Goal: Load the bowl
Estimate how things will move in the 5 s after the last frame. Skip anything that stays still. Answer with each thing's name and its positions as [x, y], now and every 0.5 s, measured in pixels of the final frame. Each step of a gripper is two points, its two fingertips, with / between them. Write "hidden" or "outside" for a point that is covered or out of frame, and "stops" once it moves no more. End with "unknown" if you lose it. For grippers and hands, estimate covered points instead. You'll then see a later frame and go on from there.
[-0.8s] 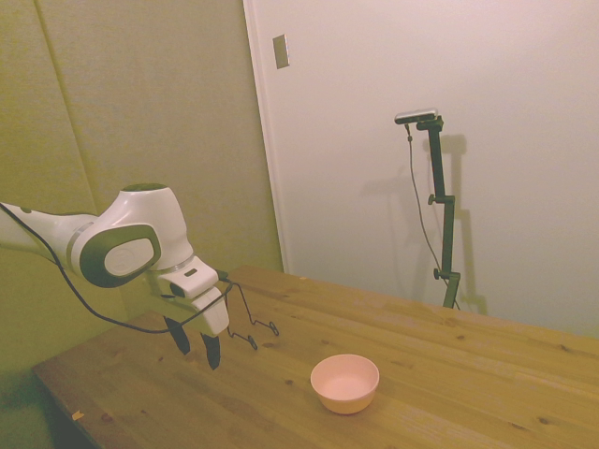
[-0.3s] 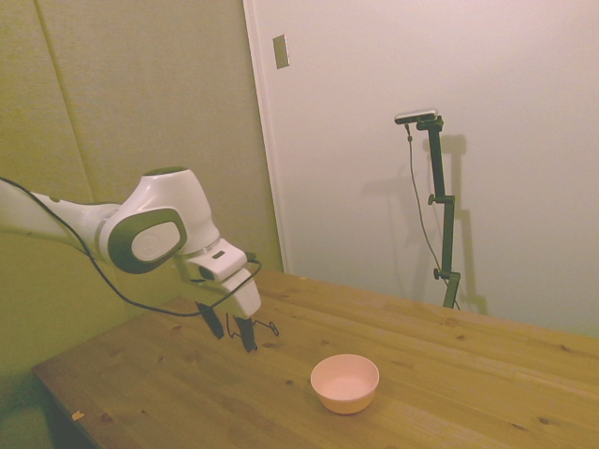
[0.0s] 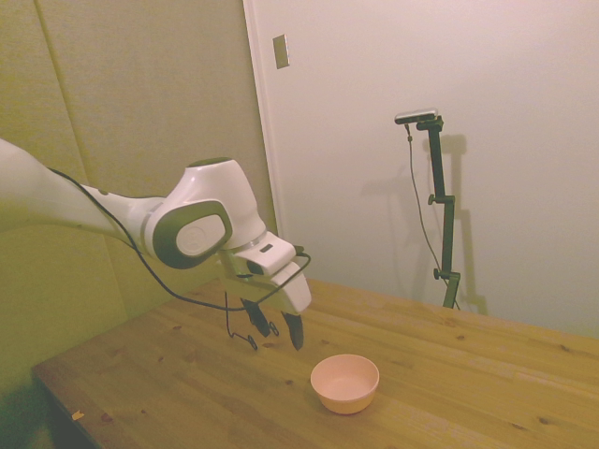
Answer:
pink bowl: [344, 384] [344, 384] [344, 384] [344, 384] [343, 384] [333, 364] [310, 340] [277, 311] [255, 300] [251, 304] [248, 308]
gripper: [297, 343]/[268, 331] [324, 366]/[296, 352] [333, 376]/[306, 361] [332, 379]/[311, 367] [326, 377]/[318, 371] [321, 359]/[321, 359] [283, 294]/[283, 294] [255, 283]/[255, 283] [240, 282]/[240, 282] [236, 284]/[236, 284] [232, 289]/[232, 289]

